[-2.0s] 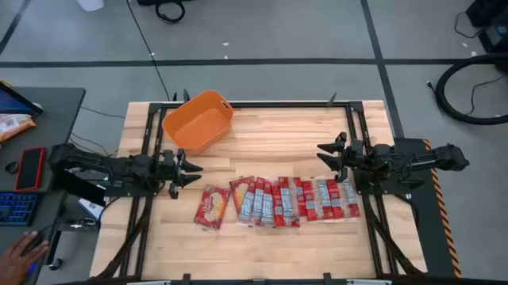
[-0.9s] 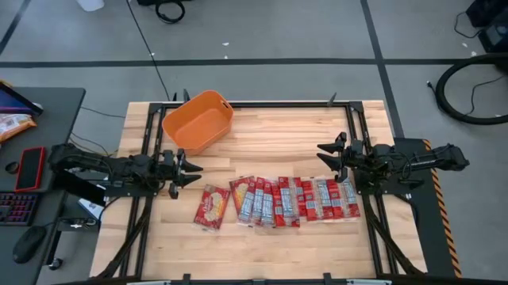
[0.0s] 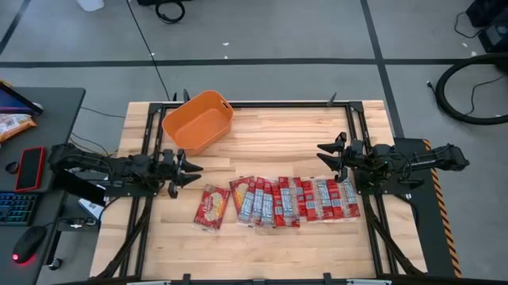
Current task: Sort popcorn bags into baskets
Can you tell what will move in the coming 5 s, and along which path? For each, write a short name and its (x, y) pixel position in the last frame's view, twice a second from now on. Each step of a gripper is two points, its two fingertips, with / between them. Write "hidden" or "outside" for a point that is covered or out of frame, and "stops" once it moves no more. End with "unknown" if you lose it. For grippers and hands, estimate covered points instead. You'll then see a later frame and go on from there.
red popcorn bag: (211, 207) (211, 207) (211, 207) (211, 207) (211, 207) (211, 207) (211, 208) (211, 209) (211, 205) (213, 173) (204, 144)
robot's left gripper: (203, 170)/(202, 176) (201, 154)/(201, 160) (208, 162)/(209, 168) (218, 181)/(219, 187) (220, 189)/(222, 196) (219, 186)/(219, 193) (223, 184)/(223, 191) (221, 191)/(220, 196) (215, 192)/(215, 192) (218, 164)/(218, 164) (207, 130)/(207, 130)

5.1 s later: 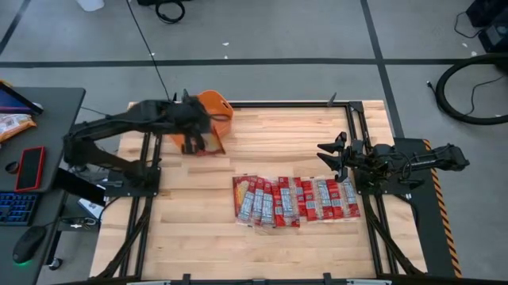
red popcorn bag: (202, 140) (184, 122) (186, 129) (196, 132) stops
red popcorn bag: (252, 202) (252, 202) (252, 202) (252, 202) (252, 202) (252, 202) (253, 202) (253, 201) (254, 201) (251, 193) (248, 185)
robot's left gripper: (202, 125)/(202, 125) (186, 113)/(186, 113) (187, 127)/(187, 127) (205, 123)/(203, 125) (230, 145)/(228, 153) (237, 180)/(235, 188) (242, 203)/(237, 207) (247, 203)/(242, 206) (248, 205)/(243, 208) (251, 206)/(249, 207) (250, 196)/(250, 197)

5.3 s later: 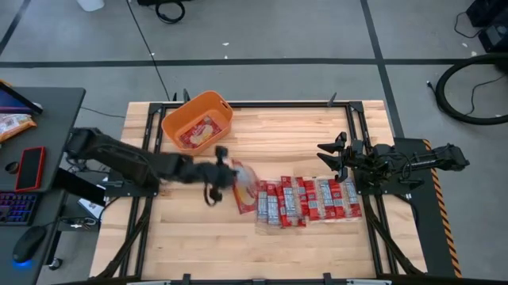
red popcorn bag: (245, 179) (219, 139) (199, 129) stops
robot's left gripper: (239, 171)/(239, 172) (209, 133)/(209, 133) (190, 121)/(190, 121) (192, 122)/(193, 124) (218, 122)/(218, 130) (241, 157)/(237, 165) (239, 176)/(236, 184) (231, 170)/(233, 176) (230, 174)/(233, 180) (235, 178)/(236, 182) (240, 182)/(240, 182)

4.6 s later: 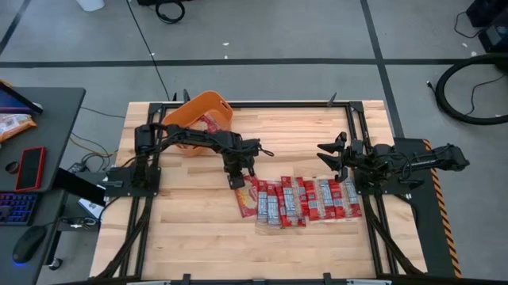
red popcorn bag: (248, 195) (251, 199) (245, 194) (231, 177) (212, 156) (193, 134) (194, 132) (198, 132) (202, 130) stops
robot's left gripper: (236, 178)/(237, 182) (240, 182)/(240, 182) (236, 178)/(236, 179) (224, 163)/(224, 163) (209, 137)/(209, 137) (187, 113)/(187, 113) (187, 128)/(187, 128) (204, 113)/(203, 116) (237, 148)/(235, 153) (263, 177)/(260, 182) (262, 188)/(259, 193)

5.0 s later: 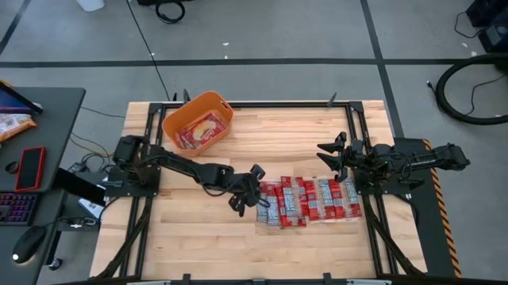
red popcorn bag: (269, 203) (269, 203) (269, 203) (269, 203) (268, 203) (255, 205) (245, 206) stops
red popcorn bag: (279, 206) (279, 206) (279, 206) (278, 205) (278, 204) (264, 202) (254, 201) (255, 200) (256, 199) (258, 197) (251, 184)
robot's left gripper: (262, 188)/(259, 193) (259, 188)/(257, 192) (271, 194)/(266, 197) (273, 196)/(269, 199) (269, 196)/(269, 196) (252, 193)/(252, 193) (246, 188)/(246, 189) (248, 196)/(242, 204) (248, 194)/(243, 200) (247, 195)/(247, 195) (246, 190)/(246, 190)
robot's right gripper: (316, 153)/(316, 145) (321, 143)/(321, 136) (320, 146)/(320, 139) (319, 145)/(320, 139) (319, 145)/(320, 139) (313, 151)/(313, 145) stops

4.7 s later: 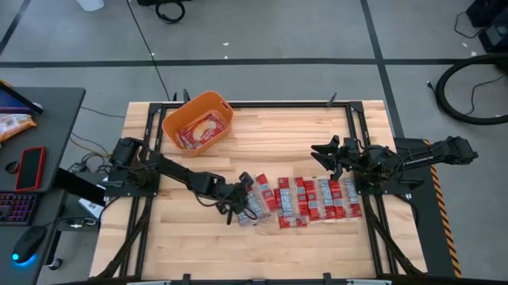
red popcorn bag: (260, 196) (244, 173) (229, 150) (207, 127) (199, 129) stops
robot's left gripper: (247, 195)/(247, 195) (239, 178)/(239, 178) (216, 147)/(216, 147) (197, 126)/(197, 126) (195, 125)/(195, 125) (193, 116)/(196, 120) (231, 150)/(229, 156) (243, 183)/(237, 192) (253, 197)/(248, 205) (247, 197)/(243, 204) (239, 183)/(237, 189)
robot's right gripper: (310, 153)/(310, 147) (310, 153)/(310, 147) (310, 153)/(311, 146) (310, 153)/(311, 146) (310, 153)/(311, 146) (310, 154)/(310, 147) (309, 154)/(309, 148) (307, 157)/(307, 151) (306, 157)/(306, 150) (295, 170)/(297, 163) (288, 193)/(289, 185)

